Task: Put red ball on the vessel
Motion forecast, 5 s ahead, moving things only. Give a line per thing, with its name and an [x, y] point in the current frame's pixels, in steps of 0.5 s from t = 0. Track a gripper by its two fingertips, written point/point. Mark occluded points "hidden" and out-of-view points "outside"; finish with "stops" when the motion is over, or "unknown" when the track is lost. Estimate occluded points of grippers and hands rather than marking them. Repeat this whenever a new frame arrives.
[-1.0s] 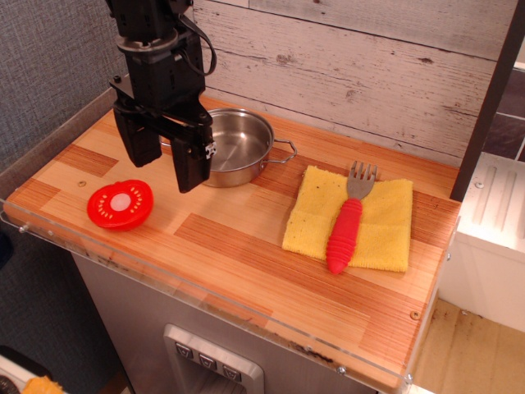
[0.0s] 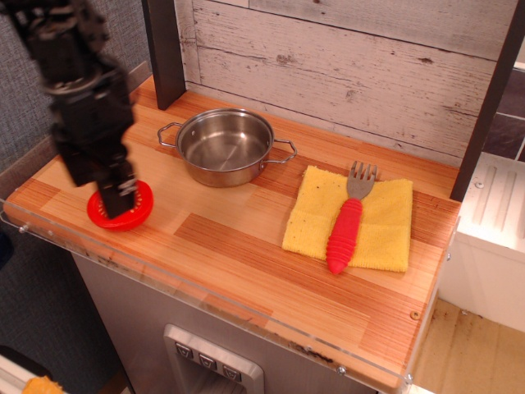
red toy tomato half: [121, 205] [120, 202] [119, 198] [115, 199] [112, 200] [136, 158] [180, 113] [205, 126] [215, 146] [222, 146] [210, 145]
black robot gripper: [83, 183]/[116, 216] [80, 192]/[110, 221] [101, 193]/[129, 217] [110, 195]/[137, 217] [120, 197]/[144, 218] [145, 157]/[170, 176] [189, 113]/[214, 131] [208, 118]/[236, 136] [208, 124]/[241, 144] [163, 142]/[201, 164] [116, 191]/[160, 216]

